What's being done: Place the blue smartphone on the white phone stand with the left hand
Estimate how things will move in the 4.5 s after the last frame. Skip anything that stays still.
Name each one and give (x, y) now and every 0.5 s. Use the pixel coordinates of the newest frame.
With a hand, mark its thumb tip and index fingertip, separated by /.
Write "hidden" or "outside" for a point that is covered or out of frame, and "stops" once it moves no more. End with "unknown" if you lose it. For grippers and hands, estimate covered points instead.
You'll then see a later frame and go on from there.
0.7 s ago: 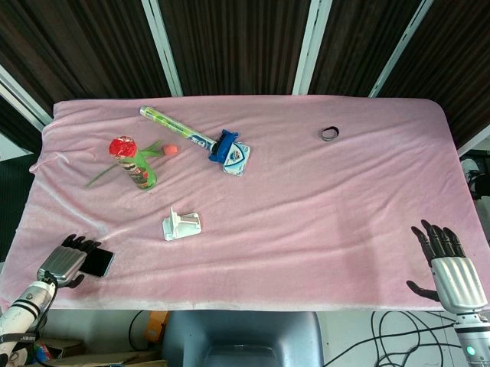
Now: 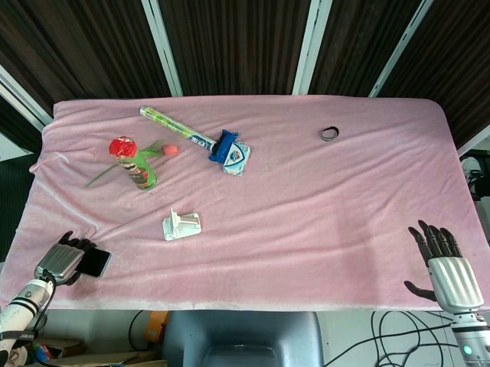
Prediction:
blue smartphone: (86, 259) (86, 253) (89, 245) (106, 230) (135, 215) (163, 213) (172, 213) stops
left robot hand: (80, 272)/(95, 245) (81, 267)/(94, 239) (85, 260)/(95, 230) (105, 247)/(107, 215) (136, 230)/(135, 200) (164, 228)/(163, 200) (172, 228)/(171, 200) (174, 227)/(174, 201) (174, 231)/(171, 199) (174, 236)/(165, 196)

